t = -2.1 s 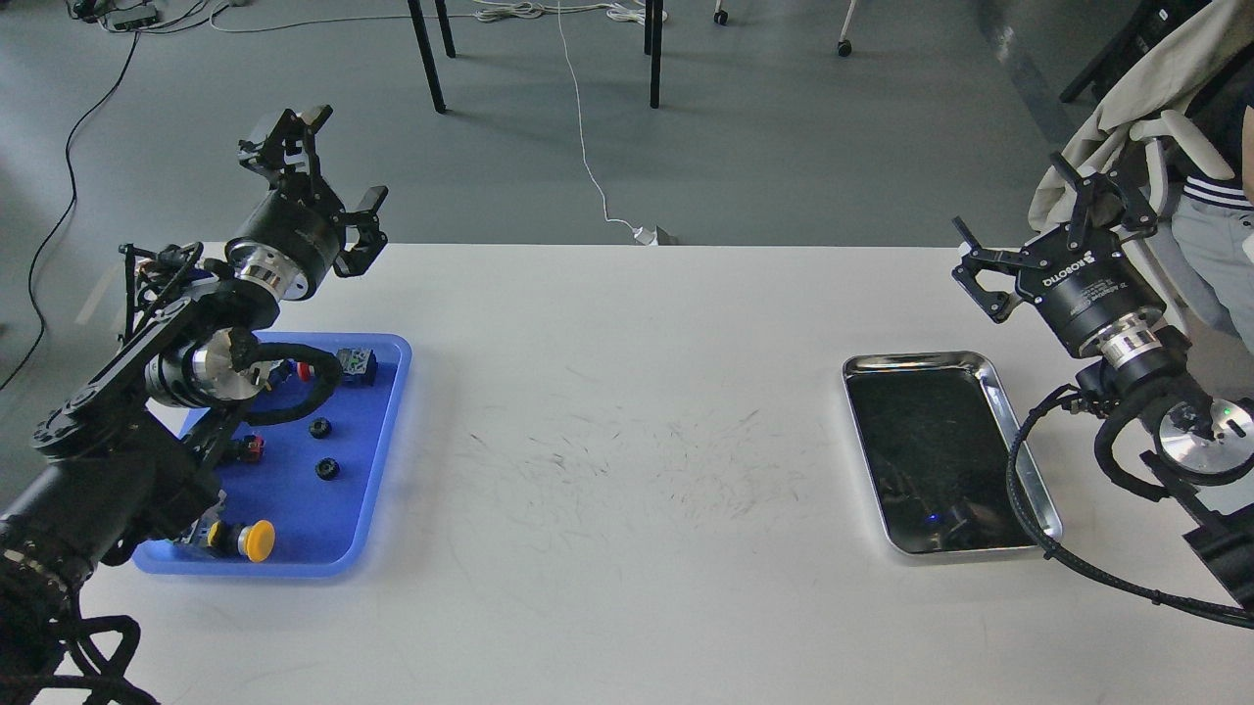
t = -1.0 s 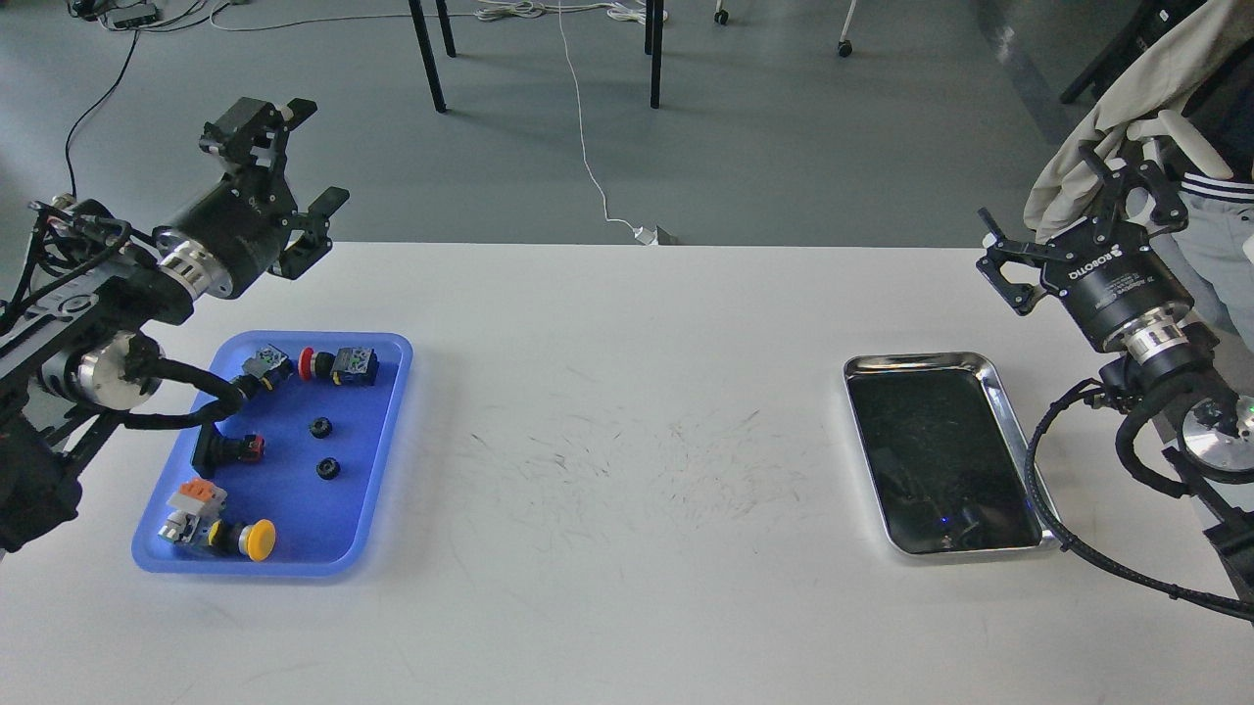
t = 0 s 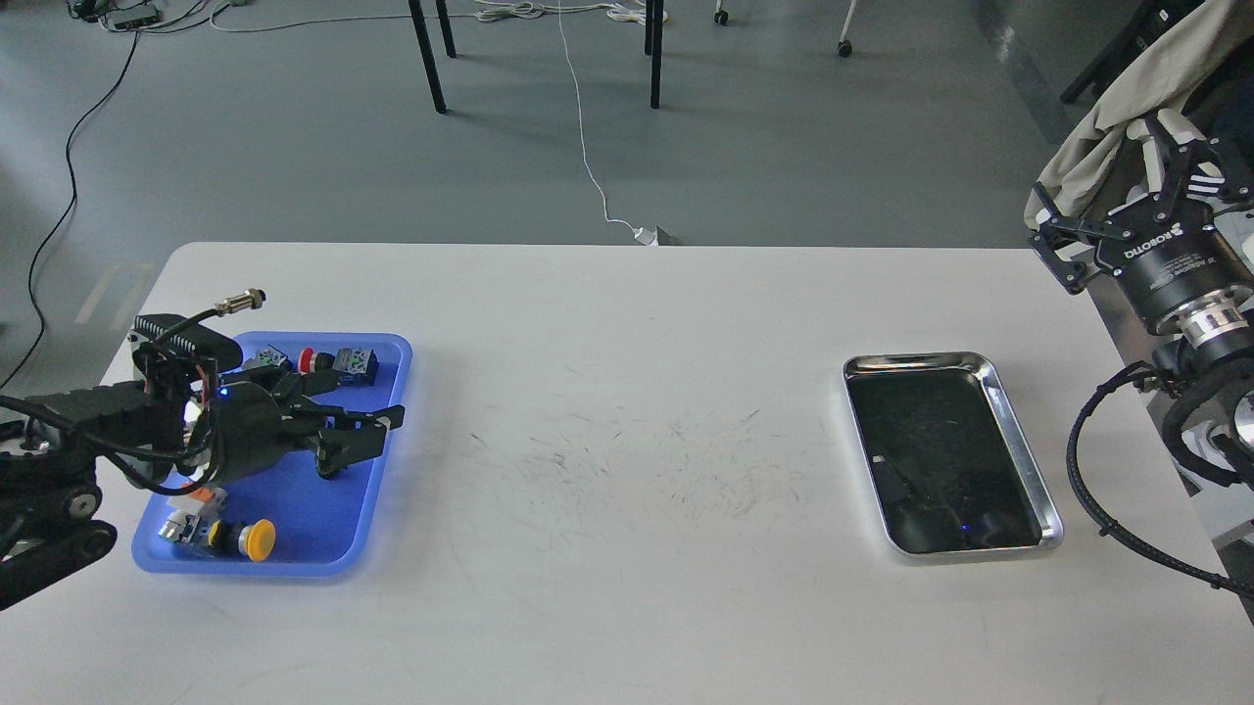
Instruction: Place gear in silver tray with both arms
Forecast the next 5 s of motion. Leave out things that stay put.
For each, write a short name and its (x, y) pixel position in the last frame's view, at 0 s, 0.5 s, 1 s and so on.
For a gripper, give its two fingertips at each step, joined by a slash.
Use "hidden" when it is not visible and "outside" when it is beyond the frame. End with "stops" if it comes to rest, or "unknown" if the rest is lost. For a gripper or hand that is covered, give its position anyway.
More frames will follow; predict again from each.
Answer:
small black gear: hidden hidden hidden (320, 427) (319, 427) (385, 407) (631, 346) (727, 411) (727, 442) (729, 468) hidden
robot's left gripper: (400, 413)/(339, 383) (379, 421)/(321, 388) (343, 420)/(296, 396) (339, 436)/(300, 417) (330, 437)/(313, 428) (290, 321)/(282, 316) (613, 284)/(604, 277) (779, 419)/(769, 411) (734, 442)/(721, 432) (752, 489)/(703, 456) (762, 308)/(691, 302)
robot's right gripper: (1147, 121)/(1043, 180) (1147, 127)/(1044, 186) (1139, 140)/(1038, 198) (1133, 142)/(1033, 200) (1135, 142)/(1035, 199) (1138, 136)/(1036, 194) (1146, 144)/(1046, 204) (1140, 157)/(1045, 218) (1137, 169)/(1044, 230) (1137, 170)/(1044, 230) (1136, 143)/(1041, 209)

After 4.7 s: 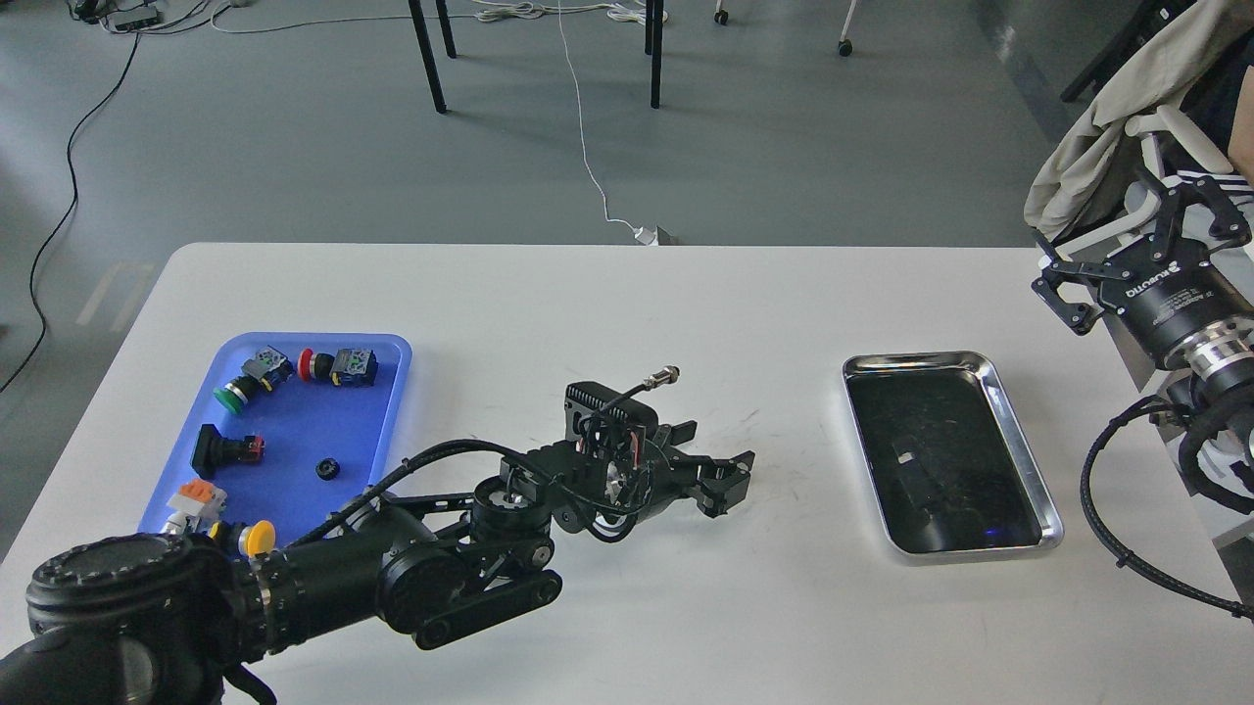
robot's left gripper: (754, 459)/(689, 427) (621, 171)/(563, 202) (301, 190)/(302, 263) (275, 212)/(295, 286) (273, 206)/(293, 280) (273, 199)/(294, 273) (268, 193)/(290, 268) (263, 190)/(285, 265) (263, 190)/(285, 265) (262, 182)/(285, 257) (262, 180)/(285, 255)
robot's right gripper: (1136, 167)/(1042, 228) (1098, 105)/(1011, 188) (898, 108)/(871, 206) (731, 391)/(799, 398) (705, 468)/(773, 454) (695, 487)/(751, 467) (699, 462)/(719, 453) (682, 461)/(747, 435) (677, 461)/(744, 442) (682, 473)/(740, 454) (699, 479)/(745, 463)

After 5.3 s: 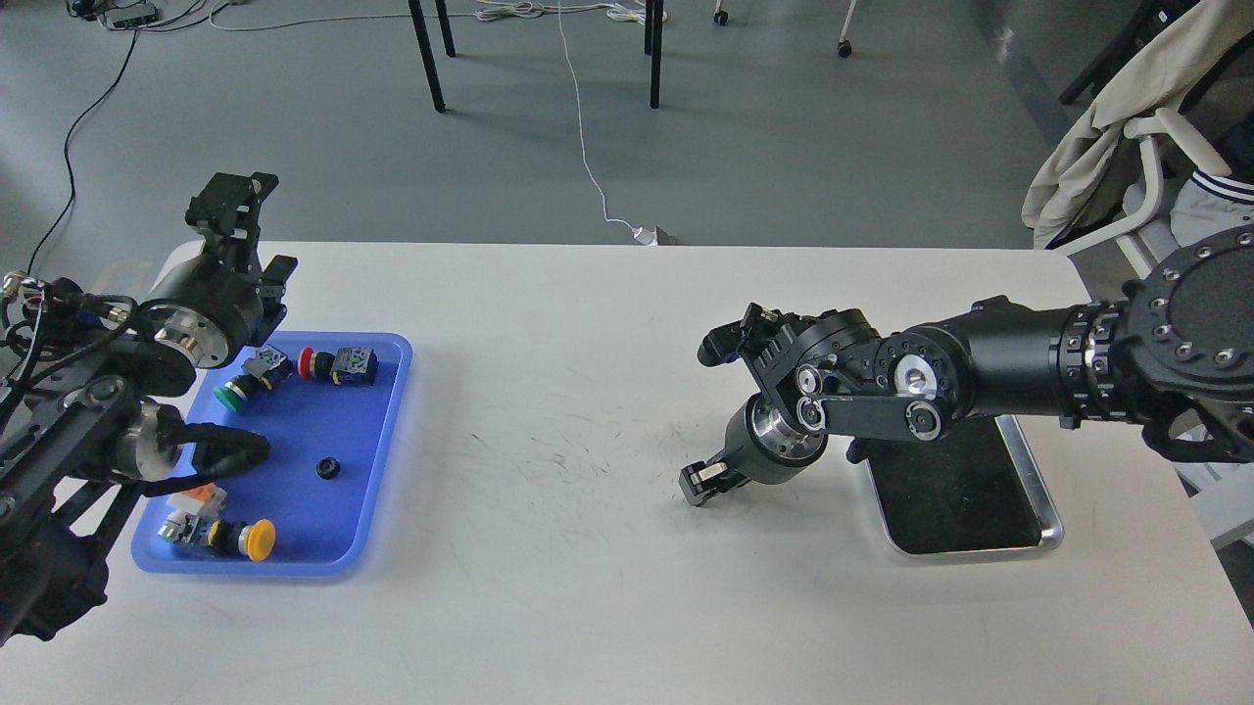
small black gear: (729, 474) (727, 473) (743, 445) (918, 327) (911, 391) (901, 407) stops
robot's left gripper: (262, 179)/(285, 255) (261, 178)/(284, 254) (259, 170)/(282, 246) (265, 172)/(288, 247) (269, 174)/(291, 249) (260, 172)/(281, 247) (250, 149)/(262, 225) (276, 209)/(229, 256) (274, 369)/(192, 351) (360, 441)/(295, 409) (379, 481)/(325, 449)
robot's right gripper: (698, 495)/(734, 480) (716, 482)/(717, 482) (724, 437)/(725, 436) (936, 331)/(937, 331) (906, 404)/(915, 406) (868, 364)/(936, 385) (911, 70)/(912, 159) (1108, 134)/(1018, 197) (1090, 199)/(1005, 251) (1021, 264)/(949, 316) (1007, 268)/(938, 323)

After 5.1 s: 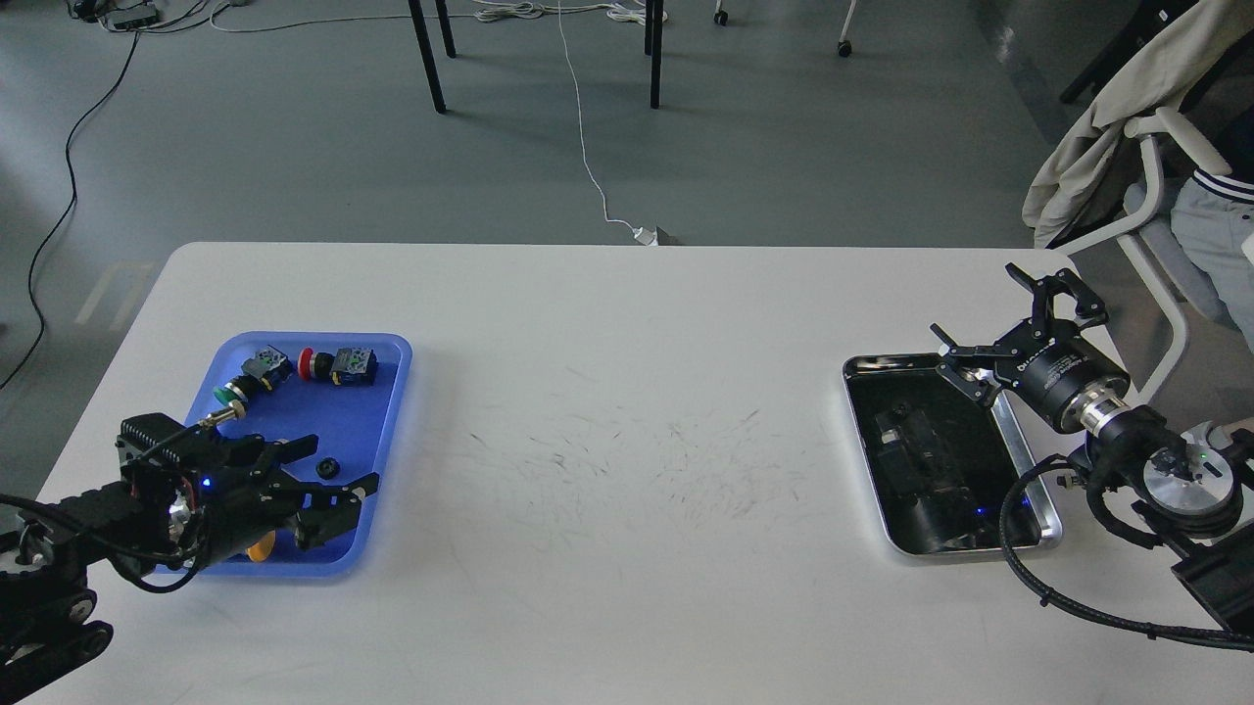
small black gear: (327, 468) (326, 457) (323, 442) (321, 427) (530, 408) (753, 448) (749, 468) hidden (739, 464) stops
robot's left gripper: (374, 480)/(321, 449) (348, 471)/(301, 445) (348, 477)/(336, 470) (331, 449)/(329, 448) (550, 349)/(547, 346) (775, 451)/(771, 448) (760, 468)/(735, 448) (779, 431)/(717, 391) (539, 189)/(495, 227) (278, 154)/(290, 228) (264, 148)/(278, 222)
robot's right gripper: (1007, 269)/(938, 323) (1007, 274)/(938, 328) (997, 280)/(931, 337) (1004, 275)/(937, 332) (1059, 249)/(985, 306) (1082, 250)/(1007, 308) (1081, 252)/(1007, 309) (1076, 241)/(1002, 300) (914, 173)/(878, 263) (718, 372)/(782, 397) (690, 428)/(763, 415)

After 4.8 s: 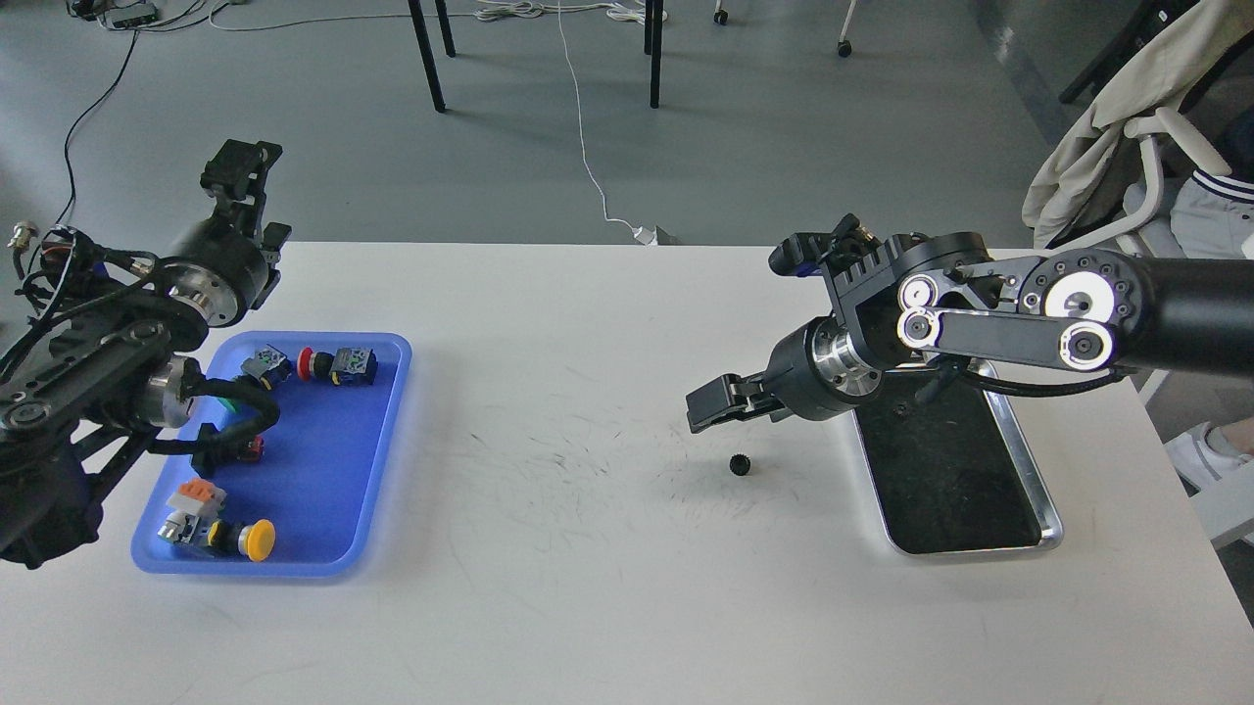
small black gear: (739, 464) (739, 464) (739, 464) (737, 462) (765, 415) (927, 281) (960, 427) (957, 454) (952, 470) stops
robot's left gripper: (264, 148)/(278, 223) (261, 140)/(272, 213) (259, 140)/(271, 213) (259, 141)/(271, 213) (250, 139)/(263, 211) (263, 144)/(276, 215) (270, 145)/(283, 216) (264, 146)/(277, 217) (261, 137)/(274, 208) (336, 144)/(364, 217) (338, 129)/(382, 200)
robot's right gripper: (695, 420)/(769, 413) (703, 463)/(772, 443) (707, 462)/(763, 444) (728, 471)/(759, 461) (726, 424)/(727, 424) (981, 290)/(982, 291) (947, 429)/(949, 430) (923, 450)/(998, 462) (927, 236)/(974, 292) (1081, 95)/(1002, 172) (955, 186)/(883, 248)

